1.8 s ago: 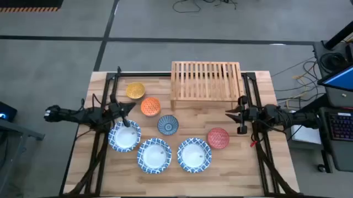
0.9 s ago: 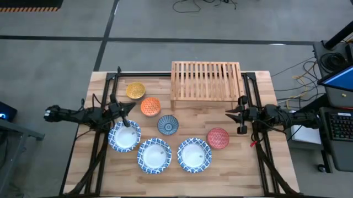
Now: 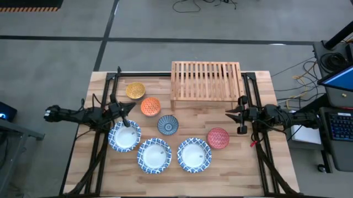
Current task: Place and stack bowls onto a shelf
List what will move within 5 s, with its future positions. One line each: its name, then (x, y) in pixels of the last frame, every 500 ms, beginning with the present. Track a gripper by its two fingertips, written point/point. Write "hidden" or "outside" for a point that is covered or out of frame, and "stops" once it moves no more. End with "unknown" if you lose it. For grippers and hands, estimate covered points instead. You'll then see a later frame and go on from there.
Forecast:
robot's left gripper: (136, 103)/(136, 103) (136, 103)/(136, 103) (136, 103)/(136, 103) (136, 103)/(136, 103) (136, 103)/(136, 103) (132, 97)/(132, 97) (132, 102)/(132, 102) (137, 110)/(137, 110) (149, 113)/(149, 114) (149, 106)/(150, 112) (150, 114)/(150, 118)
robot's right gripper: (224, 115)/(224, 113) (224, 115)/(224, 113) (224, 115)/(224, 113) (224, 115)/(224, 113) (225, 114)/(225, 112) (228, 115)/(228, 114) (224, 115)/(223, 114) (217, 110)/(216, 108) (218, 110)/(217, 109) (222, 113)/(222, 111) (225, 113)/(225, 111)

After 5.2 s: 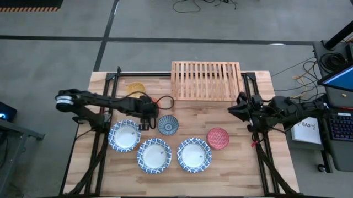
orange patterned bowl: (151, 107) (151, 107) (150, 106) (161, 93) (172, 80) (181, 71) stops
robot's left gripper: (150, 113)/(150, 117) (150, 115)/(150, 116) (149, 114)/(149, 114) (155, 99)/(155, 99) (174, 84)/(174, 84) (179, 80)/(179, 80) (178, 83)/(178, 83) (179, 82)/(178, 84) (182, 76)/(180, 83) (174, 77)/(174, 83) (166, 92)/(167, 98)

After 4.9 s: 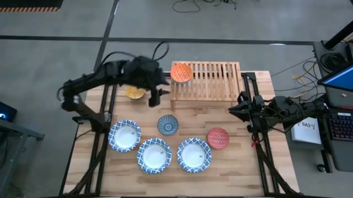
robot's left gripper: (169, 87)/(169, 93) (153, 103)/(154, 109) (145, 97)/(147, 103) (145, 98)/(147, 103) (146, 100)/(148, 105) stops
robot's right gripper: (224, 114)/(224, 112) (215, 116)/(215, 115) (203, 119)/(203, 118) (203, 124)/(203, 122) (199, 136)/(200, 135) (188, 142)/(188, 141) (191, 144)/(191, 138) (192, 142)/(193, 136) (193, 142)/(193, 137) (193, 142)/(193, 141) (193, 137)/(193, 137)

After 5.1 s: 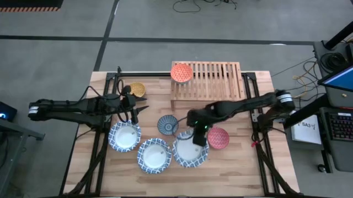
blue-rimmed white dish: (190, 149) (197, 103) (213, 78) (221, 71) (220, 74) stops
robot's left gripper: (147, 99)/(149, 105) (147, 99)/(149, 105) (147, 99)/(149, 105) (147, 99)/(149, 105) (147, 99)/(149, 105) (147, 99)/(149, 105) (147, 99)/(149, 105) (154, 119)/(153, 125) (163, 131)/(162, 137) (168, 135)/(168, 140) (171, 133)/(172, 138)
robot's right gripper: (193, 133)/(193, 133) (207, 93)/(207, 93) (231, 71)/(231, 71) (235, 68)/(235, 68) (234, 71)/(235, 71) (234, 69)/(238, 69) (229, 59)/(234, 59) (212, 106)/(213, 101) (199, 137)/(199, 130) (196, 141)/(196, 134) (195, 140)/(195, 135)

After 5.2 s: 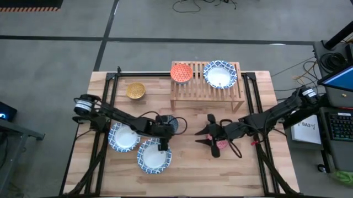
blue striped bowl: (168, 125) (171, 125) (175, 111) (176, 82) (176, 69) (178, 68) stops
robot's left gripper: (170, 132)/(170, 137) (172, 137)/(172, 137) (175, 124)/(175, 124) (176, 90)/(176, 90) (180, 77)/(180, 77) stops

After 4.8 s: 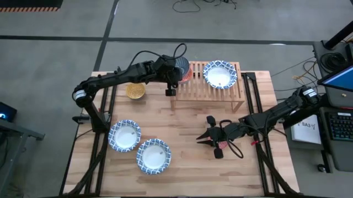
blue striped bowl: (179, 67) (179, 71) (179, 71) (180, 71) (181, 71) (184, 71) (185, 71) stops
robot's left gripper: (181, 78)/(181, 79) (181, 76)/(181, 80) (181, 73)/(181, 79) (163, 74)/(163, 81) (166, 74)/(166, 75) (174, 74)/(174, 75) (173, 76)/(173, 77) (174, 77)/(174, 79) (175, 79)/(175, 80) (168, 84)/(169, 85) (155, 112)/(155, 112)

